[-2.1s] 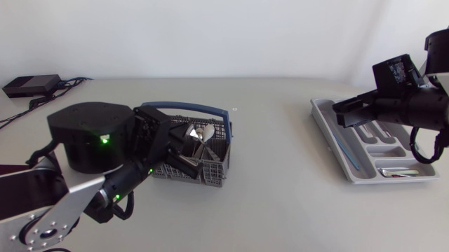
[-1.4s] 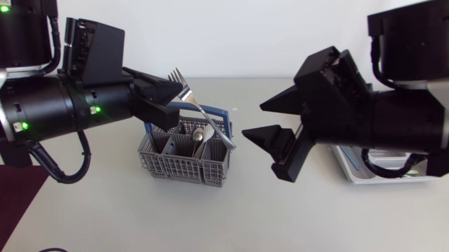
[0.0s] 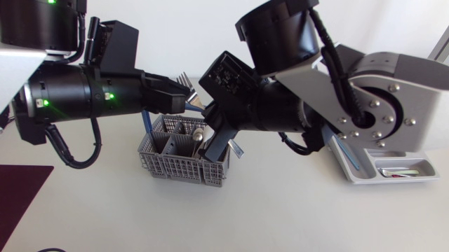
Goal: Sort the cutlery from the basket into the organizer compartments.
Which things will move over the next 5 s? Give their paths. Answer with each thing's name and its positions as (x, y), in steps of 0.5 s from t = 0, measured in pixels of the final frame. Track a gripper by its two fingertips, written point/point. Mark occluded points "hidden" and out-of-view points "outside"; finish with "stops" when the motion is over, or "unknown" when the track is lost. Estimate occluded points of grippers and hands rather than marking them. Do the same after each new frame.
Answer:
metal fork: (210, 117) (266, 112) (322, 107) (367, 104) (370, 109) (373, 114) (375, 119) (374, 122) stops
robot's left gripper: (190, 98)/(190, 98) (157, 47)/(179, 47) (146, 73)/(170, 78) (165, 109)/(186, 120) (167, 119)/(187, 131) (170, 122)/(190, 136) (170, 128)/(190, 142) (174, 130)/(192, 145) (178, 131)/(196, 145) (183, 130)/(198, 143) (189, 132)/(204, 143)
robot's right gripper: (202, 116)/(205, 113) (207, 129)/(208, 128) (280, 101)/(280, 101) (370, 97)/(371, 96) (383, 96)/(383, 96) (372, 111)/(373, 111) (366, 119)/(369, 119) (363, 109)/(377, 107) (326, 97)/(345, 90) (283, 115)/(301, 104) (278, 128)/(296, 116)

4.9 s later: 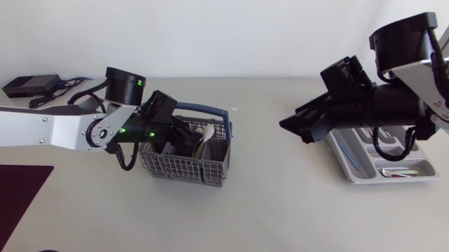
white plastic spoon: (203, 144) (205, 148) (208, 151) (208, 154) (207, 155) (206, 156) (206, 158) (202, 152) (196, 141) (202, 129) (209, 117)
small metal spoon: (196, 146) (199, 149) (201, 152) (203, 153) hidden hidden hidden (204, 157) stops
gray cutlery basket with blue handle: (187, 146) (189, 150) (191, 153) stops
robot's left gripper: (188, 130)/(203, 142) (195, 136)/(208, 147) (203, 145)/(213, 155) (205, 146)/(212, 154) (209, 147)/(211, 149) (210, 151)/(211, 151) (214, 158)/(217, 162) (213, 152)/(213, 153) (194, 130)/(194, 130) (208, 101)/(208, 101) (223, 97)/(223, 98)
robot's right gripper: (278, 126)/(296, 113) (280, 131)/(297, 118) (280, 133)/(297, 120) (280, 132)/(298, 120) (281, 134)/(298, 122) (280, 135)/(297, 121) (281, 133)/(299, 119) (279, 137)/(297, 122) (273, 139)/(290, 122) (238, 146)/(255, 122) (206, 124)/(223, 104)

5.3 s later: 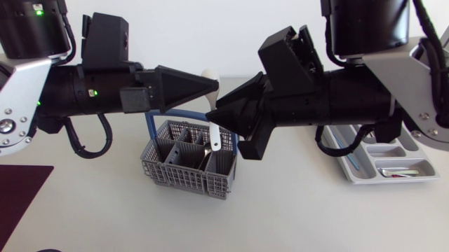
white plastic spoon: (213, 109) (212, 112) (270, 112) (330, 123) (379, 144) (410, 160) (406, 170) (403, 174) stops
robot's left gripper: (219, 93)/(219, 93) (216, 91)/(218, 92) (156, 32)/(171, 26) (184, 123)/(200, 151) (187, 133)/(200, 160) (185, 137)/(197, 165) (185, 141)/(196, 169) (190, 141)/(200, 168) (202, 139)/(212, 162) (211, 148)/(216, 162) (218, 153)/(219, 155)
robot's right gripper: (204, 118)/(213, 106) (205, 115)/(206, 115) (248, 120)/(248, 120) (349, 128)/(349, 128) (403, 146)/(403, 146) (408, 162)/(408, 162) (404, 170)/(417, 159) (409, 148)/(431, 133) (379, 155)/(402, 141) (367, 156)/(389, 142) (366, 159)/(388, 143)

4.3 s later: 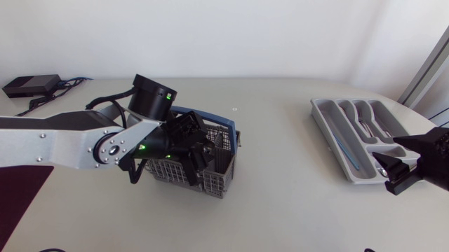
robot's left gripper: (206, 144)/(214, 163) (216, 152)/(217, 156) (216, 156)/(218, 161) (215, 154)/(217, 158) (216, 157)/(216, 158) (213, 162)/(214, 166) (209, 150)/(214, 162) (209, 149)/(213, 160) (213, 150)/(216, 157) (215, 152)/(215, 153) (205, 146)/(205, 147)
robot's right gripper: (370, 155)/(392, 141) (366, 157)/(388, 142) (364, 159)/(387, 144) (362, 163)/(385, 147) (362, 163)/(385, 147) (362, 164)/(385, 148) (360, 167)/(383, 151) stops

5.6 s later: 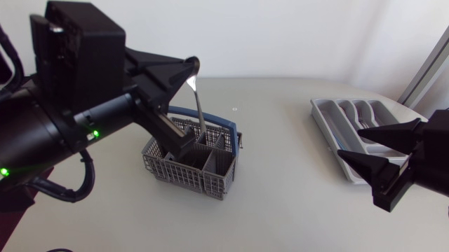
small metal spoon: (197, 97) (235, 104) (259, 109) (262, 109) (276, 114) (311, 125) (364, 142) (403, 153) (401, 168) (396, 172) (396, 172)
robot's left gripper: (196, 75)/(196, 75) (247, 92)/(248, 93) (259, 93)/(259, 94) (258, 92)/(258, 92) (235, 75)/(257, 82) (166, 26)/(202, 28) (134, 57)/(168, 64) (131, 82)/(163, 91) (124, 80)/(157, 89) (124, 98)/(155, 108) (121, 117)/(145, 126)
robot's right gripper: (335, 153)/(355, 133) (288, 135)/(305, 118) (256, 117)/(270, 108) (252, 113)/(257, 110) (257, 114)/(258, 114) (303, 126)/(303, 126) (361, 139)/(361, 139) (398, 157)/(398, 157) (396, 172)/(396, 172) (401, 153)/(405, 138) (330, 150)/(336, 134)

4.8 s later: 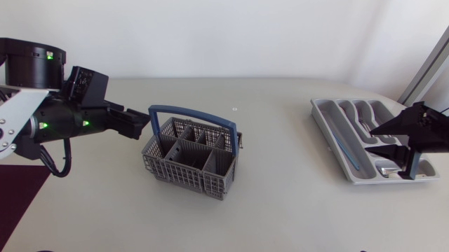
gray cutlery basket with blue handle: (192, 154) (192, 154) (193, 152) (198, 146) (206, 140) stops
robot's left gripper: (125, 113)/(152, 124) (124, 135)/(135, 139) (142, 158)/(143, 158) (155, 162)/(155, 162) (169, 160)/(169, 160) (158, 154)/(158, 154) (119, 130)/(123, 131) (86, 118)/(111, 128) (61, 118)/(97, 131) (58, 141)/(96, 149) (60, 158)/(98, 160)
robot's right gripper: (363, 151)/(368, 134) (283, 146)/(287, 137) (246, 160)/(246, 159) (237, 140)/(237, 140) (247, 130)/(247, 130) (254, 131)/(254, 131) (307, 103)/(311, 100) (336, 111)/(371, 90) (356, 124)/(402, 105) (356, 144)/(402, 136) (352, 156)/(393, 156)

